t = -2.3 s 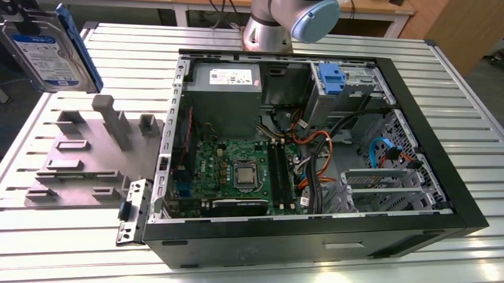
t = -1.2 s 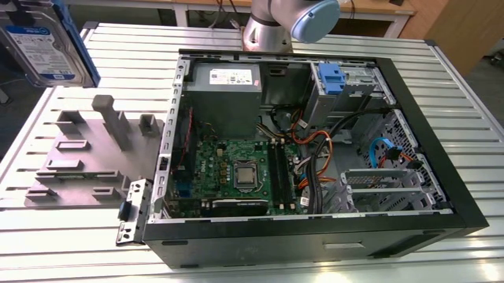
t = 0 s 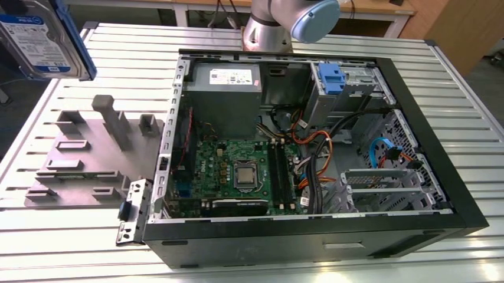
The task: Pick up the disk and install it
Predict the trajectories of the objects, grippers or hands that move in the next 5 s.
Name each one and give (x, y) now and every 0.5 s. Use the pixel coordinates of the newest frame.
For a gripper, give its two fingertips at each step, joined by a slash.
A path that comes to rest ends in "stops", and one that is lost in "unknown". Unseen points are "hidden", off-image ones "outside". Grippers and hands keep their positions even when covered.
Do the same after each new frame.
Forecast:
hard disk in blue caddy: (42, 39) (40, 35) (38, 32) (36, 29) (34, 26) (32, 23) (30, 20) (29, 17) (28, 15) stops
gripper: (34, 21)/(27, 31) (32, 17)/(24, 27) (29, 12)/(21, 22) (26, 8)/(18, 17) (23, 3)/(14, 12) outside/(11, 7) outside/(8, 2) outside outside stops

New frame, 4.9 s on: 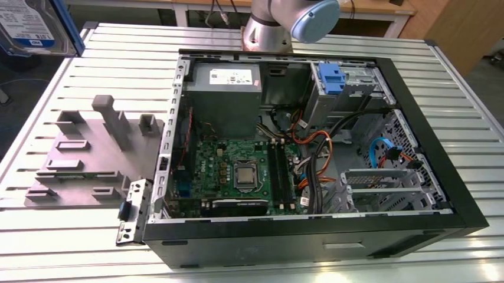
hard disk in blue caddy: (27, 13) (25, 12) (24, 10) (22, 7) (20, 4) stops

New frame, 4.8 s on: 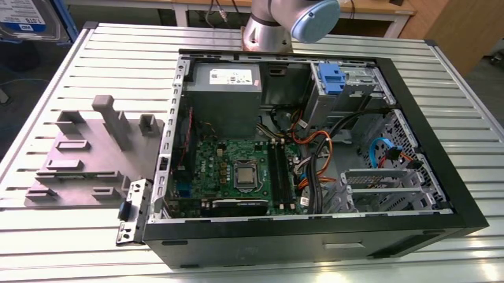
hard disk in blue caddy: (17, 1) (20, 1) (23, 1) (26, 1) (30, 1) (34, 1) (38, 1) (44, 2) (49, 2) (56, 2) (64, 2)

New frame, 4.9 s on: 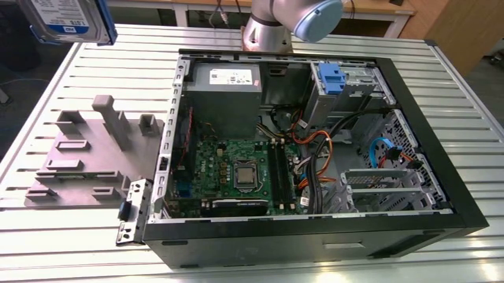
hard disk in blue caddy: (62, 2) (69, 3) (77, 3) (87, 3) (95, 4) (102, 4) (110, 4) (118, 5) (124, 5) (129, 5) (134, 5)

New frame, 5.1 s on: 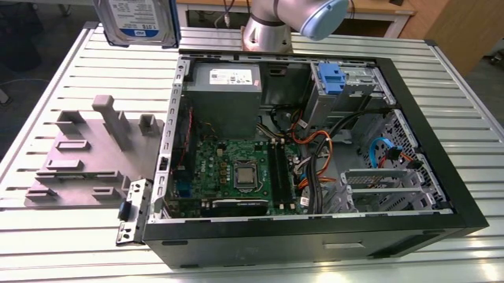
hard disk in blue caddy: (136, 5) (141, 6) (146, 6) (150, 6) (155, 6) (160, 7) (165, 7) (171, 7) (176, 7) (184, 8) (193, 9)

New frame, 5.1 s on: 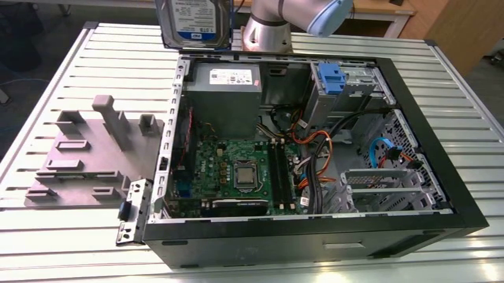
hard disk in blue caddy: (195, 9) (207, 9) (217, 10) (225, 10) (230, 11) (232, 11) (233, 13) (234, 16) (234, 19) (234, 21) (234, 24)

